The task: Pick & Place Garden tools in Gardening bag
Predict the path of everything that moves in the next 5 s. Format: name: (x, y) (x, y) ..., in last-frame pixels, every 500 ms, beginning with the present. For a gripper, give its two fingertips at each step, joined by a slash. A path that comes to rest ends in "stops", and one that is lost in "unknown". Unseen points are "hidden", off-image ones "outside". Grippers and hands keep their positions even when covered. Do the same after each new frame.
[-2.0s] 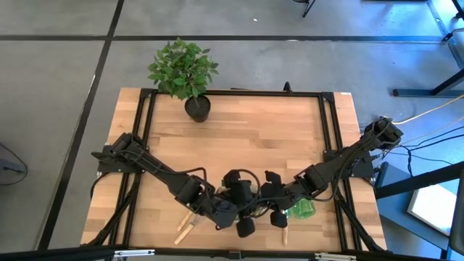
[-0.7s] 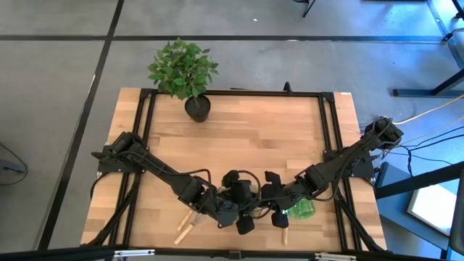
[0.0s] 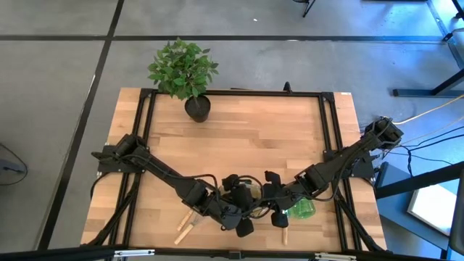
robot's left gripper: (257, 202)/(258, 205) (259, 201)/(260, 204) (262, 194)/(264, 197) (264, 197)/(265, 200) (263, 199)/(264, 203) (265, 207)/(266, 210) (267, 206)/(268, 209) (266, 200)/(267, 203) (266, 201)/(267, 204) (265, 209)/(266, 212) (268, 204)/(269, 207)

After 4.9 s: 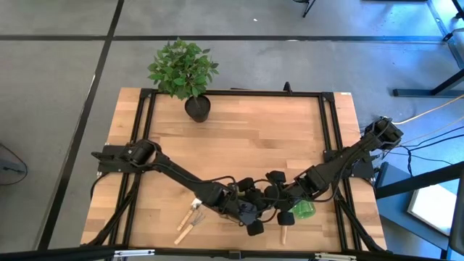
robot's left gripper: (268, 203)/(269, 207) (264, 199)/(265, 203) (261, 199)/(262, 202) (267, 200)/(268, 203) (264, 196)/(265, 199) (263, 203)/(264, 206) (270, 205)/(271, 209) (263, 199)/(264, 202) (267, 195)/(269, 198) (271, 198)/(273, 201) (274, 195)/(275, 198)

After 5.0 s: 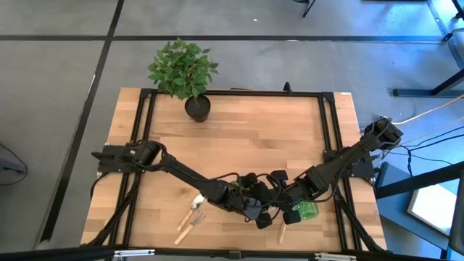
robot's left gripper: (274, 195)/(275, 198) (272, 189)/(274, 192) (270, 190)/(271, 193) (276, 197)/(277, 201) (273, 196)/(276, 205) (263, 196)/(266, 204) (250, 193)/(252, 202) (250, 188)/(251, 197) (249, 185)/(248, 193) (245, 199)/(242, 207) (243, 201)/(242, 205)

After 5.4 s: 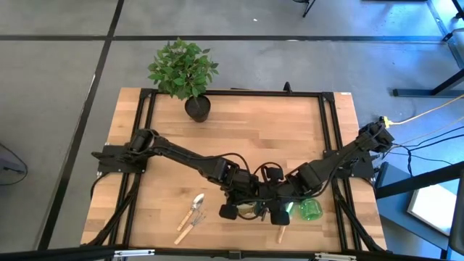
robot's left gripper: (241, 204)/(241, 204) (240, 198)/(240, 198) (238, 193)/(238, 193) (237, 198)/(237, 199) (241, 200)/(240, 204) (244, 191)/(244, 198) (240, 187)/(240, 187) (242, 168)/(242, 168) (236, 190)/(236, 190) (231, 192)/(231, 192) (230, 185)/(230, 185)
robot's right gripper: (264, 205)/(263, 195) (266, 208)/(266, 199) (264, 209)/(262, 199) (258, 205)/(257, 195) (258, 208)/(257, 198) (257, 206)/(256, 197) (255, 200)/(255, 192) (248, 189)/(248, 181) (251, 185)/(252, 177) (253, 191)/(253, 183) (247, 194)/(246, 186)

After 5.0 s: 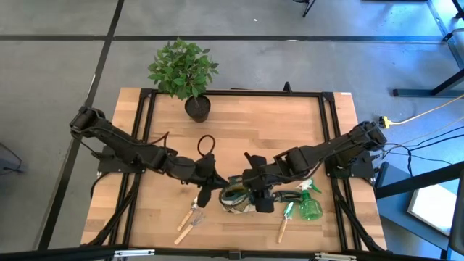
green and beige gardening bag: (244, 194) (245, 194) (245, 194) (245, 194) (245, 194) (245, 194) (245, 197) (245, 199) (241, 205) (238, 206) (236, 205)
robot's left gripper: (230, 185)/(230, 185) (229, 188)/(229, 188) (228, 187)/(228, 187) (222, 172)/(222, 172) (221, 176)/(221, 176) (223, 167)/(223, 167) (234, 174)/(234, 174) (232, 190)/(232, 190) (226, 210)/(226, 210) (227, 218)/(227, 218) (223, 218)/(223, 218)
robot's right gripper: (247, 194)/(246, 186) (248, 192)/(247, 185) (246, 192)/(245, 185) (251, 198)/(251, 190) (257, 222)/(258, 215) (255, 219)/(258, 213) (262, 221)/(265, 215) (270, 208)/(274, 203) (259, 200)/(263, 196) (247, 186)/(250, 181) (249, 189)/(252, 184)

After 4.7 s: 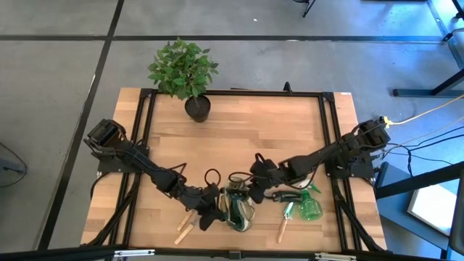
robot's left gripper: (226, 218)/(226, 218) (220, 211)/(220, 212) (218, 198)/(218, 198) (223, 186)/(223, 186) (231, 169)/(231, 169) (239, 157)/(239, 157) (239, 159)/(240, 159) (239, 161)/(239, 161) stops
robot's right gripper: (247, 186)/(250, 181) (250, 189)/(253, 184) (258, 180)/(261, 175) (274, 208)/(275, 203) (283, 211)/(285, 206) (283, 210)/(285, 205) (281, 209)/(284, 204) (283, 207)/(285, 198) (283, 207)/(284, 195) (283, 210)/(284, 196) (288, 206)/(289, 192)

